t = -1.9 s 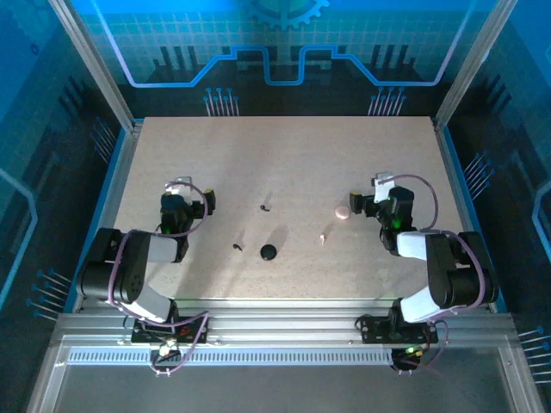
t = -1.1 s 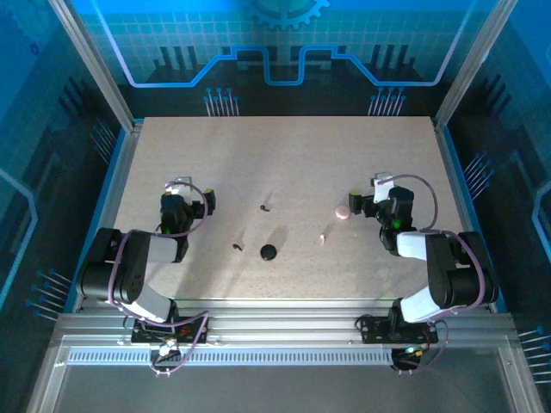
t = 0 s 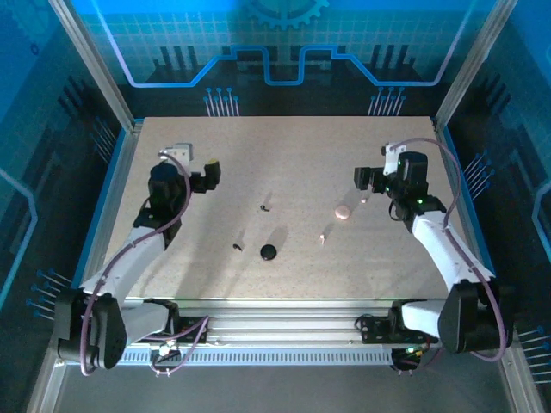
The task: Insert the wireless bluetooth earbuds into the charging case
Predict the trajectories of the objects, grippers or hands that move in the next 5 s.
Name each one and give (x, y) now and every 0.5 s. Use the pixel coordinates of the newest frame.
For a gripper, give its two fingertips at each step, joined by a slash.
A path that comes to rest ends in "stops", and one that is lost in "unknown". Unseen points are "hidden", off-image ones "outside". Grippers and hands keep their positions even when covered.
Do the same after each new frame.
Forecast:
robot's left gripper: (181, 160)/(212, 162) (207, 184)/(235, 184) (213, 191)/(239, 188) (216, 187)/(243, 185) (219, 189)/(246, 187) (220, 189)/(246, 187) (232, 188)/(252, 187) (268, 199)/(280, 210) (287, 197)/(295, 213) (288, 195)/(296, 208) (289, 193)/(296, 203)
robot's right gripper: (361, 170)/(391, 168) (342, 205)/(373, 205) (337, 204)/(360, 211) (333, 207)/(352, 214) (335, 210)/(351, 215) (337, 211)/(351, 216) (335, 205)/(348, 209) (317, 188)/(328, 193) (299, 190)/(307, 195) (291, 194)/(299, 198) (289, 194)/(297, 198)

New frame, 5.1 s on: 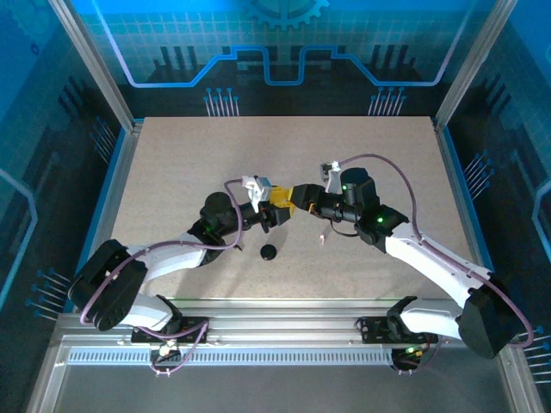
pink charging case: hidden hidden hidden (302, 201) (302, 203) (301, 203) (302, 205) (302, 208) (306, 217) (304, 224) (302, 224)
robot's left gripper: (290, 193)/(296, 202) (292, 197)/(295, 202) (292, 200)/(295, 204) (299, 199)/(301, 204) (299, 202)/(300, 207) (298, 201)/(299, 207) (298, 204)/(299, 209) (299, 204)/(299, 212) (292, 203)/(296, 224) (294, 213)/(296, 233) (299, 219)/(300, 236)
robot's right gripper: (289, 194)/(297, 198) (289, 195)/(298, 199) (292, 195)/(308, 196) (313, 202)/(326, 186) (318, 211)/(322, 191) (312, 212)/(311, 195) (310, 211)/(308, 199) (308, 209)/(307, 202) (314, 215)/(313, 209) (310, 227)/(310, 220) (306, 227)/(306, 220)

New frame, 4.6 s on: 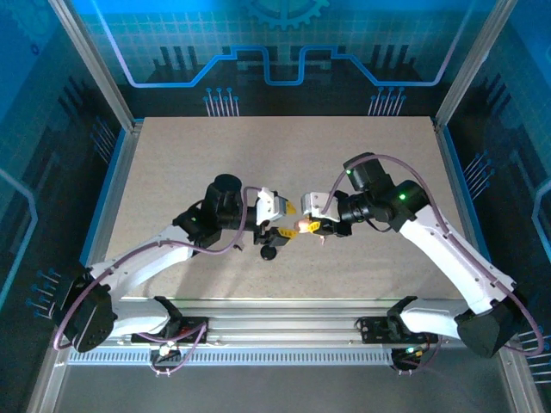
robot's right gripper: (309, 227)/(309, 220) (306, 227)/(306, 220) (306, 226)/(305, 219) (306, 225)/(305, 218) (305, 225)/(305, 218) (306, 226)/(305, 218) (306, 227)/(305, 217) (310, 230)/(311, 208) (306, 229)/(307, 208) (305, 226)/(307, 206) (306, 220)/(309, 201)

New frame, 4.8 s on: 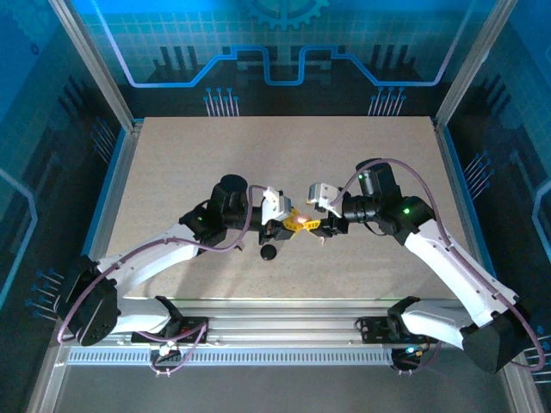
pink charging case: (301, 220) (301, 218) (301, 216) (301, 214) (297, 216) (294, 217) (294, 233) (285, 250) (281, 247) stops
robot's left gripper: (302, 221)/(302, 228) (301, 217)/(302, 224) (302, 218)/(303, 226) (298, 217)/(300, 223) (289, 215)/(291, 220) (295, 220)/(296, 225) (294, 236)/(295, 242) (286, 251)/(287, 257) (281, 249)/(283, 255) (279, 248)/(281, 253) (277, 250)/(278, 256)
robot's right gripper: (306, 223)/(308, 204) (307, 217)/(310, 197) (310, 207)/(315, 188) (312, 206)/(320, 184) (320, 206)/(332, 190) (329, 217)/(345, 208) (335, 227)/(353, 221) (338, 240)/(355, 236) (328, 236)/(344, 234) (322, 235)/(334, 234) (318, 236)/(328, 235)

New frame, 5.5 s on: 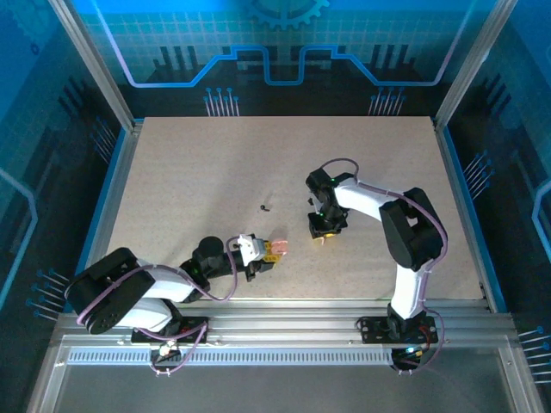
pink charging case: (279, 248) (279, 247) (281, 247) (284, 243) (289, 237) (294, 231) stops
pink earbud: (323, 238) (323, 239) (324, 239) (326, 238) hidden hidden hidden hidden hidden hidden (293, 231)
robot's left gripper: (278, 250)/(280, 255) (279, 249)/(281, 254) (280, 249)/(282, 254) (283, 248)/(285, 253) (292, 238)/(293, 243) (294, 234)/(296, 239) stops
robot's right gripper: (317, 237)/(325, 235) (320, 237)/(326, 235) (321, 237)/(327, 236) (324, 230)/(329, 229) (321, 214)/(326, 213) (299, 219)/(303, 217) (293, 226)/(298, 223) (295, 224)/(299, 221) (294, 224)/(298, 221) (294, 226)/(298, 223) (295, 229)/(299, 225)

